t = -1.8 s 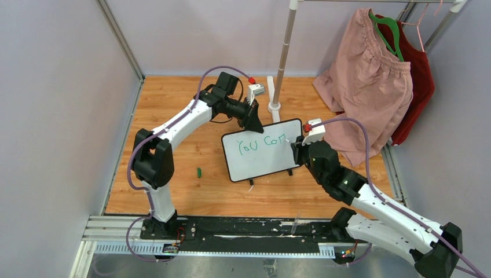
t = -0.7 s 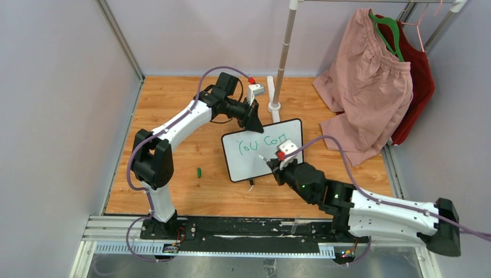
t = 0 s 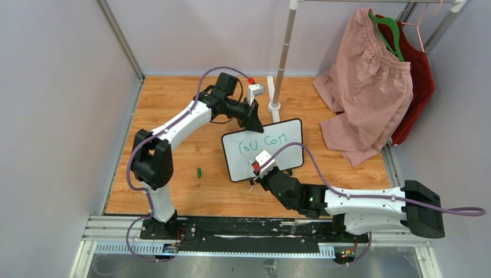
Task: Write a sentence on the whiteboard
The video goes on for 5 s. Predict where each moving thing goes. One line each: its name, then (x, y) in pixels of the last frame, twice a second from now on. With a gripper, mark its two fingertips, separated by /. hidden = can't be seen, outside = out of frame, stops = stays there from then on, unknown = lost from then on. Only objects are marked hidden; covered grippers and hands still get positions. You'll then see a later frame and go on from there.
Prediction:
white marker with green tip: (257, 170) (254, 171) (253, 171) (252, 172) (252, 173) (250, 174) (247, 174) (246, 174) (248, 173) (251, 171) (256, 172)
robot's right gripper: (255, 167)/(257, 165) (252, 167)/(254, 165) (252, 167)/(254, 165) (253, 169)/(255, 167) (254, 173)/(256, 171) (252, 173)/(254, 172) (248, 171)/(250, 170) (248, 174)/(250, 172) (251, 175)/(253, 173) (254, 171)/(256, 169) (257, 170)/(259, 168)

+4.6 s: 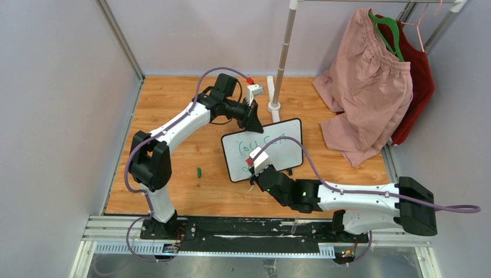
white marker with green tip: (252, 170) (257, 172) (255, 172) (255, 172) (257, 171) (257, 169) (256, 169) (267, 163) (274, 160) (273, 163) (273, 164)
robot's right gripper: (254, 170)/(256, 168) (257, 170)/(259, 169) (258, 170)/(260, 169) (258, 172)/(260, 170) (261, 171)/(263, 169) (260, 167)/(262, 165) (258, 168)/(260, 167) (262, 166)/(264, 165) (274, 156)/(276, 154) (270, 161)/(272, 160) (270, 161)/(273, 160)

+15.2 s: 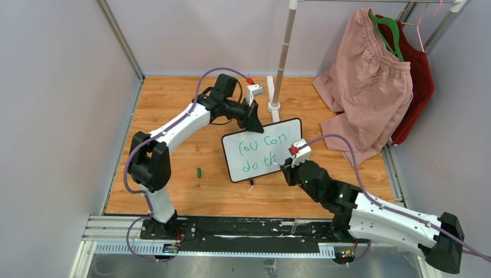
white marker with green tip: (285, 167) (288, 164) (295, 162) (292, 162) (289, 163) (288, 161) (288, 161) (288, 159) (287, 159) (287, 161) (288, 163)
robot's right gripper: (282, 165)/(284, 164) (286, 162)/(288, 161) (293, 160)/(296, 159) (293, 161)/(295, 160) (287, 160)/(289, 159) stops

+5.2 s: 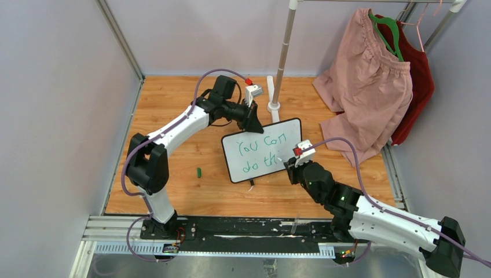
robot's right gripper: (285, 162)/(288, 161) (286, 160)/(289, 159) (286, 158)/(288, 157) (286, 158)/(288, 157) (288, 163)/(290, 163) (292, 161)/(294, 160) (293, 157)/(296, 156) (294, 155)/(296, 154) (290, 154)/(292, 154) (288, 156)/(290, 155) (292, 158)/(294, 158)

